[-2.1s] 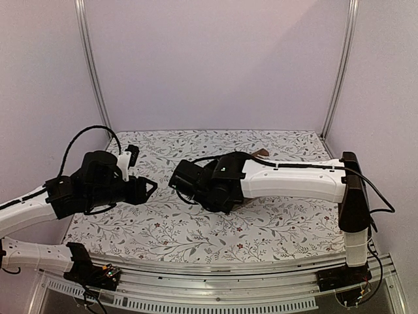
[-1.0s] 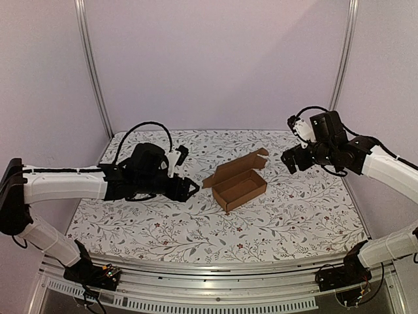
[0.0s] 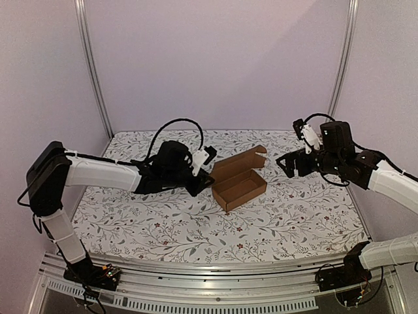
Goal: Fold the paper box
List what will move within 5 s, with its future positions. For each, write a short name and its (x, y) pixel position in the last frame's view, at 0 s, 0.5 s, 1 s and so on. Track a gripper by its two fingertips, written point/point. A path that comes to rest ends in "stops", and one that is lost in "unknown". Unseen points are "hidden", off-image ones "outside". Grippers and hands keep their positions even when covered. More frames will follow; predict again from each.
brown cardboard box: (238, 180) (235, 180) (233, 181) (229, 186) (228, 185) (227, 185) (225, 186) (224, 188) (223, 195) stops
robot's left gripper: (207, 175)/(213, 181) (207, 177)/(208, 178) (205, 177)/(205, 177) (198, 181)/(198, 182) (197, 181)/(197, 181) (196, 180)/(197, 181) (195, 180)/(196, 180) (195, 183)/(195, 183) (191, 190)/(198, 192) (175, 187)/(189, 193) (180, 195)/(192, 202)
robot's right gripper: (278, 161)/(300, 153) (276, 161)/(298, 154) (270, 164)/(284, 158) (263, 165)/(272, 159) (258, 172)/(264, 167) (256, 172)/(256, 172) (250, 180)/(250, 180) (250, 185)/(250, 185) (249, 189)/(249, 189) stops

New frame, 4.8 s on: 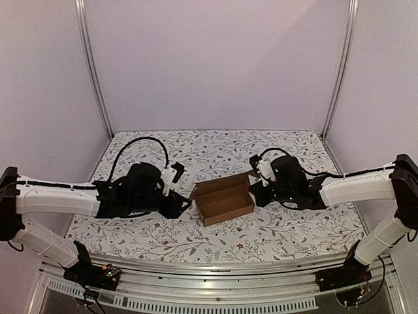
brown cardboard box: (223, 198) (223, 198) (223, 198) (223, 197) (223, 197) (224, 198) (223, 200) (223, 203) (223, 206) (224, 210) (225, 213)
robot's left gripper: (178, 196)/(191, 203) (184, 195)/(192, 200) (190, 197)/(191, 197) (193, 193)/(193, 193) (195, 192)/(195, 192) (196, 192)/(196, 193) (196, 191)/(196, 191) (197, 194)/(197, 194) (197, 201)/(197, 201) (197, 210)/(197, 210) (196, 212)/(196, 212)
robot's right gripper: (250, 189)/(250, 189) (250, 188)/(250, 188) (248, 187)/(248, 187) (246, 190)/(246, 190) (246, 192)/(246, 192) (249, 196)/(249, 196) (250, 202)/(250, 202) (250, 205)/(250, 205) (250, 208)/(250, 208) (249, 215)/(253, 213) (251, 215)/(266, 207)

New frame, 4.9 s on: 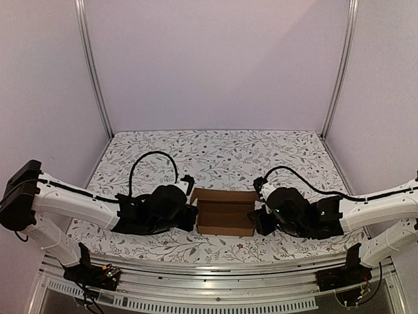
brown cardboard box: (225, 212) (225, 215) (224, 218) (224, 221) (223, 227) (219, 234) (217, 241) (219, 243) (219, 243) (215, 243) (209, 239)
robot's left gripper: (197, 212)/(197, 212) (195, 213)/(195, 213) (194, 215)/(194, 215) (194, 217)/(194, 217) (185, 221)/(194, 224) (165, 218)/(175, 221) (167, 210)/(179, 215) (183, 208)/(194, 213) (193, 216)/(204, 220) (195, 219)/(206, 222) (188, 223)/(199, 225)
robot's right gripper: (248, 215)/(262, 208) (255, 202)/(269, 194) (233, 180)/(237, 177) (219, 194)/(220, 194) (220, 209)/(220, 209) (218, 216)/(218, 216) (215, 222)/(216, 222) (222, 225)/(235, 217) (243, 229)/(268, 218) (239, 244)/(263, 240) (227, 238)/(246, 240)

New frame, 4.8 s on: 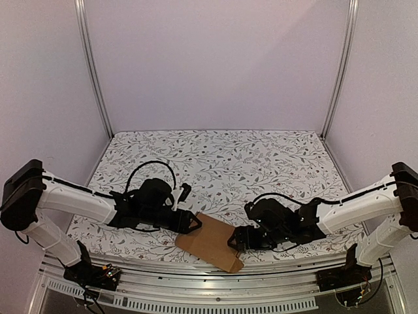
brown cardboard box: (210, 242) (206, 232) (201, 223) (197, 222) (198, 223) (198, 223) (199, 224) (199, 222) (198, 220) (193, 210) (187, 210)
robot's left gripper: (190, 222)/(201, 224) (180, 221)/(190, 221) (172, 220)/(182, 220) (164, 210)/(175, 209) (159, 214)/(172, 209) (162, 224)/(175, 215) (173, 227)/(181, 215) (176, 222)/(180, 215) (176, 220)/(179, 212) (173, 213)/(174, 203) (168, 213)/(167, 203)
robot's right gripper: (229, 242)/(249, 243) (221, 222)/(237, 225) (219, 211)/(226, 212) (221, 208)/(221, 208) (221, 208)/(222, 208) (222, 209)/(222, 209) (223, 210)/(223, 210) (223, 210)/(223, 210) (224, 209)/(235, 208) (230, 204)/(244, 181) (240, 229)/(239, 193)

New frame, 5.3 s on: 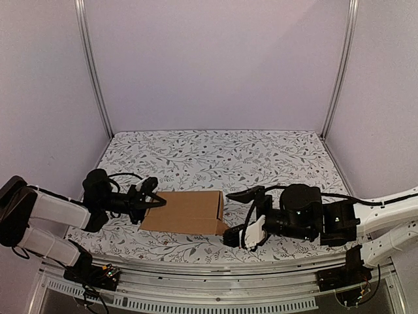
brown cardboard box: (184, 213) (182, 217) (181, 219) (186, 217) (193, 213) (203, 212) (199, 225) (197, 227) stops
robot's left gripper: (167, 214)/(165, 203) (166, 216)/(163, 205) (165, 218)/(163, 207) (164, 220)/(161, 206) (158, 212)/(158, 198) (145, 199)/(150, 193) (153, 197)/(157, 196) (156, 201)/(156, 201) (161, 213)/(161, 213) (162, 217)/(162, 217) (156, 215)/(159, 216)
robot's right gripper: (230, 230)/(228, 195) (218, 229)/(214, 199) (213, 226)/(209, 211) (212, 225)/(210, 210) (223, 226)/(223, 209) (231, 229)/(234, 212) (223, 239)/(225, 225) (221, 241)/(223, 227) stops

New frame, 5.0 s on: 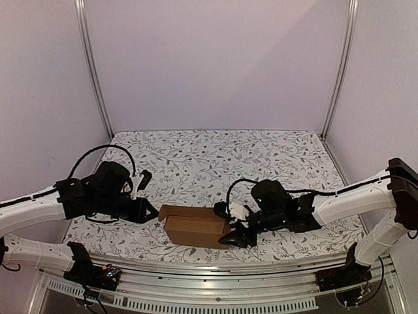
brown cardboard box: (196, 227) (196, 227) (196, 227) (196, 227) (196, 227) (196, 228) (196, 228) (196, 229) (196, 230) (196, 234) (196, 236)
robot's left gripper: (156, 214)/(158, 215) (154, 207)/(159, 209) (159, 210)/(162, 211) (162, 211)/(162, 211) (163, 212)/(163, 212) (164, 211)/(165, 211) (164, 213)/(165, 213) (163, 219)/(163, 219) stops
robot's right gripper: (220, 241)/(222, 227) (220, 241)/(222, 227) (220, 241)/(222, 227) (219, 241)/(221, 228) (219, 242)/(221, 229) (219, 242)/(221, 229) (219, 242)/(221, 229) (218, 241)/(221, 228) (216, 242)/(223, 218) (225, 230)/(234, 204) (235, 230)/(248, 203)

